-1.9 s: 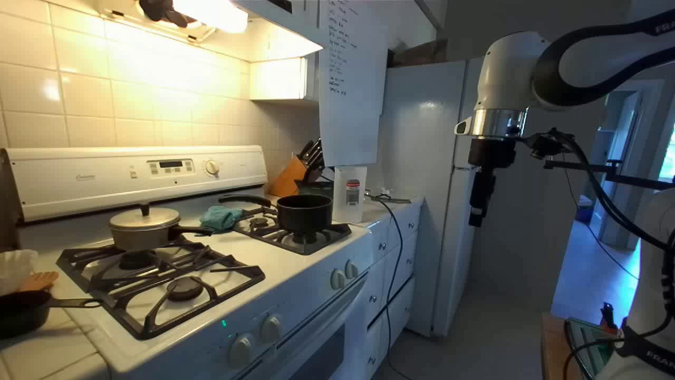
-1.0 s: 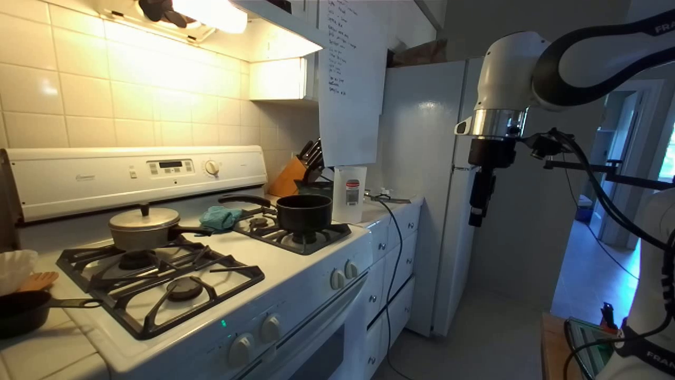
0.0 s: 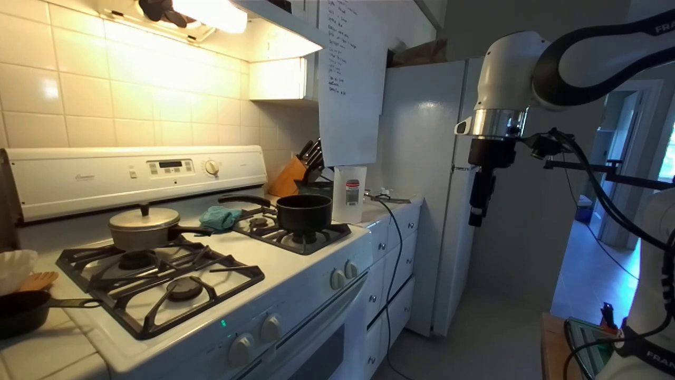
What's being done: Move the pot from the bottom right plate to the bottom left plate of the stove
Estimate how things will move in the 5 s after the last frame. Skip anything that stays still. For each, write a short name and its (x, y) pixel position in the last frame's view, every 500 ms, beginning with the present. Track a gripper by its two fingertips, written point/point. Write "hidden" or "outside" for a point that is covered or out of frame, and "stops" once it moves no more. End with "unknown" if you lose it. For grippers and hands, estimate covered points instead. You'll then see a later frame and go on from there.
gripper: (479, 216)/(474, 225) (476, 208)/(469, 216) (445, 165)/(431, 170) (410, 155)/(387, 153) (393, 158)/(369, 154) (394, 159)/(368, 154) (376, 163)/(350, 156) (361, 181)/(335, 176) (347, 193)/(322, 188) (342, 202)/(317, 198) (343, 208)/(325, 206)

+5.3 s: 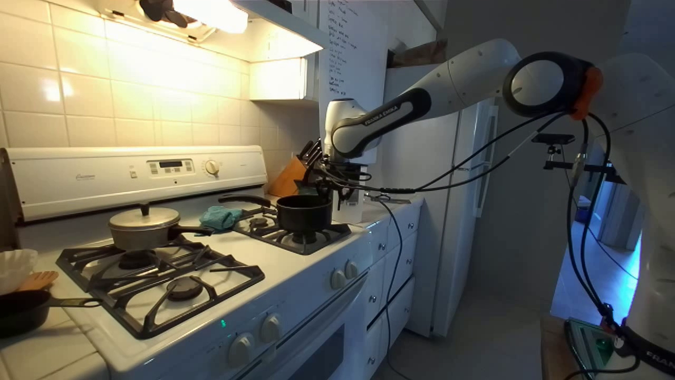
black saucepan with long handle: (299, 212) (299, 211) (294, 207) (276, 210) (253, 216) (230, 222) (213, 229) (198, 238) (186, 246) (181, 252) (180, 252)
gripper: (339, 209)/(328, 207) (333, 209)/(331, 209) (331, 208)/(330, 208) (316, 191)/(314, 191) (297, 187)/(295, 187) (276, 203)/(274, 204) (257, 211)/(255, 212) (243, 216)/(242, 216) (240, 230)/(238, 230) (234, 232)/(231, 233) (239, 210)/(219, 213)

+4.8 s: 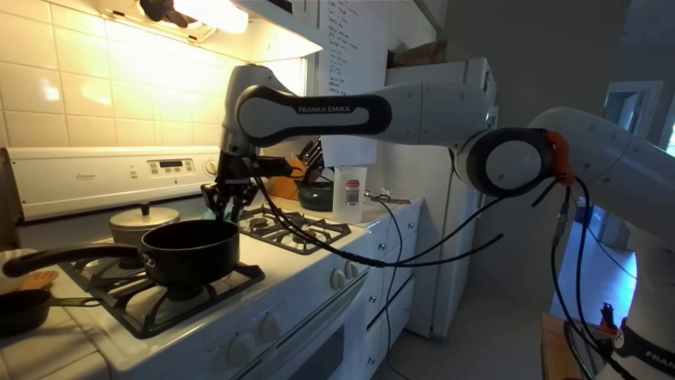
gripper: (235, 221)/(221, 224) (262, 179)/(233, 179) (303, 157)/(276, 156) (322, 156)/(295, 155) (317, 158)/(290, 158) (288, 172)/(257, 174) (274, 174)/(242, 181) (253, 168)/(224, 179) (247, 165)/(218, 176) (223, 184)/(194, 202) (183, 187)/(142, 218)

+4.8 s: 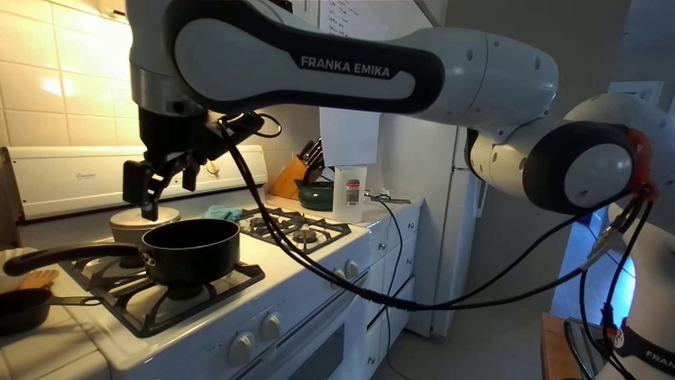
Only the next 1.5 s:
gripper: (190, 189)/(154, 216) (215, 183)/(173, 217) (281, 187)/(245, 230) (294, 194)/(241, 239)

